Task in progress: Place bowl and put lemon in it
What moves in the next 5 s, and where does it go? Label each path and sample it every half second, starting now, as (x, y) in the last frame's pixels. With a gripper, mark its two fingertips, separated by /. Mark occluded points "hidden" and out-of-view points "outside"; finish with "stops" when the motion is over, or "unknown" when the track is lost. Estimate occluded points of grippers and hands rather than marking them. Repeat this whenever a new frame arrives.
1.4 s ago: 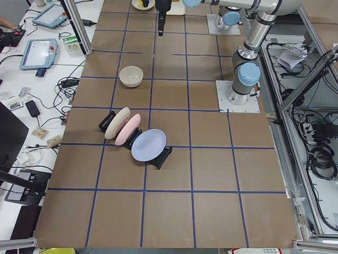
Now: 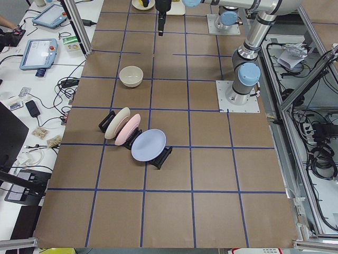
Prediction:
cream bowl: (131, 76) (131, 76) (131, 76) (131, 76) (131, 76) (131, 76) (137, 67) (144, 57) (150, 47) (152, 47) (153, 48)
right gripper: (161, 36)/(161, 33) (154, 48)/(154, 44) (147, 59)/(147, 56) (138, 77)/(139, 73) (133, 88)/(134, 83) (133, 86)/(133, 85) (139, 76)/(139, 74) (145, 65)/(145, 64) (151, 54)/(151, 53) (152, 53)/(152, 50) (152, 52)/(152, 49)

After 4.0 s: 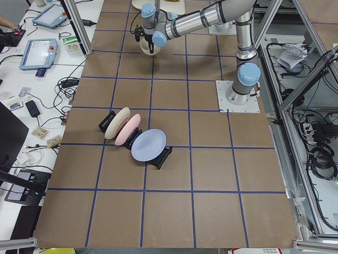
yellow lemon: hidden hidden hidden hidden hidden (150, 38) (152, 43) (153, 45) (153, 46) (153, 47) (154, 49)
right gripper: (152, 53)/(152, 52) (152, 52)/(152, 50) (153, 52)/(153, 49) (154, 47)/(154, 44) (156, 41)/(156, 38) (157, 37)/(157, 34) stops
left gripper: outside outside outside outside outside (151, 41)/(151, 36) (153, 46)/(152, 41) stops

